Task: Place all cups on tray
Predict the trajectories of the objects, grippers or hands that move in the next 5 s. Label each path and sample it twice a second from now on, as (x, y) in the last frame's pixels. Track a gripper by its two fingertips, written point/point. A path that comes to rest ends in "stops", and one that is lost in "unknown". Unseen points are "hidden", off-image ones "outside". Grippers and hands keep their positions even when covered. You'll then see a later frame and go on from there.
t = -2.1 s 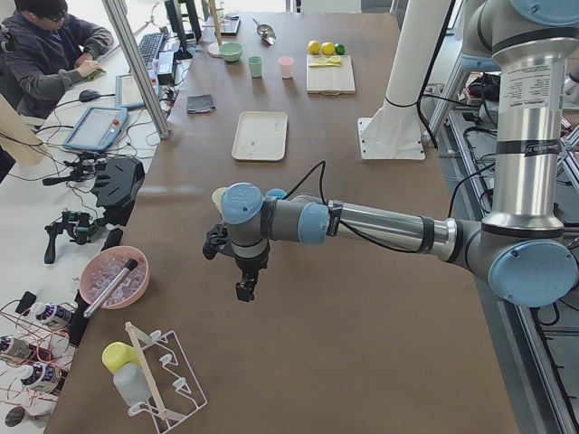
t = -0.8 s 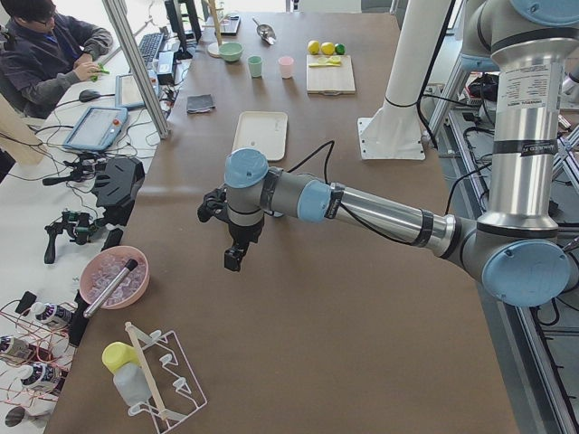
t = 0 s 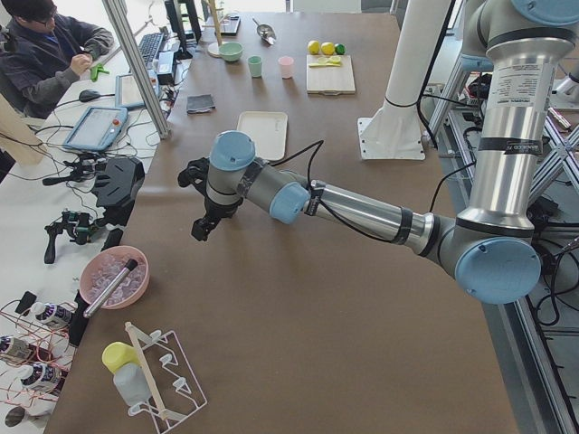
cream cup: hidden hidden (223, 202) (224, 201) (225, 200) (226, 199) (235, 174) (243, 149) (246, 138) stops
robot's left gripper: (204, 238)/(227, 218) (199, 225)/(217, 202) (210, 215)/(222, 194) (214, 213)/(224, 194) (219, 213)/(224, 205) (221, 195)/(221, 195) (234, 157)/(234, 156) (244, 142)/(244, 141) (244, 143)/(244, 143) (242, 147)/(245, 139) (228, 149)/(236, 133)
robot's right gripper: outside (277, 7)/outside (268, 25)/(272, 17) (265, 34)/(269, 27) (265, 35)/(269, 27) (266, 35)/(270, 27) (266, 35)/(270, 27) (266, 35)/(270, 27) (266, 35)/(270, 27) (266, 35)/(270, 27) (274, 41)/(278, 33)

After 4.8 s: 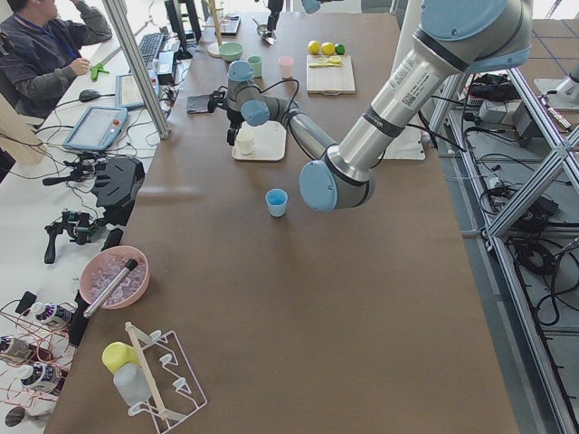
pink cup: (286, 67) (286, 67) (286, 67) (285, 68) (280, 81) (275, 94) (271, 105) (271, 108) stops
robot's left gripper: (232, 146)/(238, 130) (225, 153)/(234, 136) (225, 152)/(234, 136) (226, 153)/(235, 136) (226, 152)/(235, 136) (226, 153)/(235, 137) (226, 154)/(235, 138) (226, 155)/(235, 138) (232, 171)/(242, 153) (254, 205)/(265, 187) (257, 218)/(268, 199)
robot's right gripper: (270, 37)/(274, 30) (281, 51)/(284, 42) (285, 59)/(287, 51) (285, 58)/(285, 58) (276, 62)/(276, 62) (271, 80)/(272, 80) (274, 99)/(274, 99) (269, 99)/(274, 92) (255, 75)/(263, 67) (254, 46)/(258, 37) (258, 36)/(260, 26)

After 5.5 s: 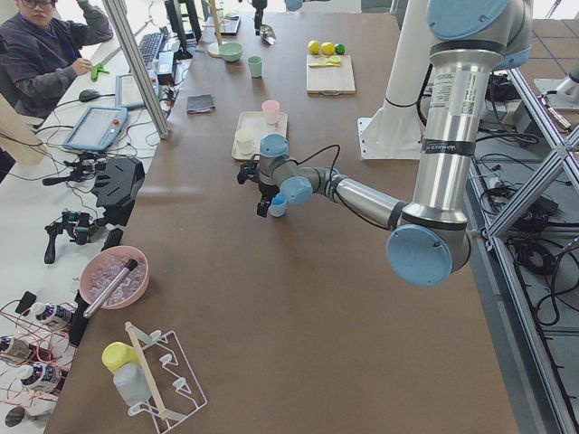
blue cup: (277, 203) (274, 185) (270, 168) (267, 151) (268, 147) (269, 144) stops
robot's left gripper: (263, 216)/(272, 198) (271, 210)/(274, 204) (266, 179)/(266, 179) (265, 149)/(265, 149) (267, 144)/(268, 144) (265, 145)/(266, 142) (243, 143)/(250, 127) (225, 152)/(236, 134) stops
robot's right gripper: (258, 35)/(260, 26) (256, 38)/(258, 29) (255, 41)/(257, 32) (255, 43)/(257, 34) (255, 45)/(257, 36) (254, 45)/(256, 36) (253, 52)/(256, 43) (256, 60)/(259, 52) (256, 60)/(256, 59) (246, 68)/(246, 67) (247, 91)/(247, 91)

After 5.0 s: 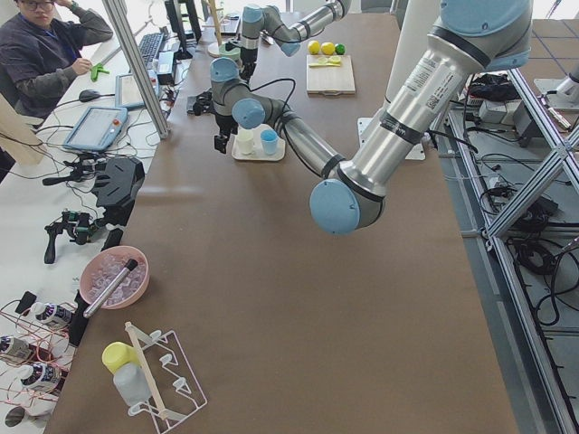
robot's left gripper: (223, 153)/(234, 136) (224, 154)/(234, 136) (224, 154)/(234, 137) (219, 158)/(230, 140) (198, 186)/(213, 168) (188, 242)/(207, 219) (203, 300)/(220, 272) (231, 328)/(246, 297) (242, 329)/(256, 297) (243, 323)/(257, 291) (243, 321)/(257, 290)
robot's right gripper: (247, 90)/(247, 90) (252, 101)/(252, 100) (252, 103)/(254, 102) (240, 86)/(247, 78) (249, 44)/(251, 35) (270, 9)/(269, 1) outside (299, 2)/outside (298, 6)/outside stops

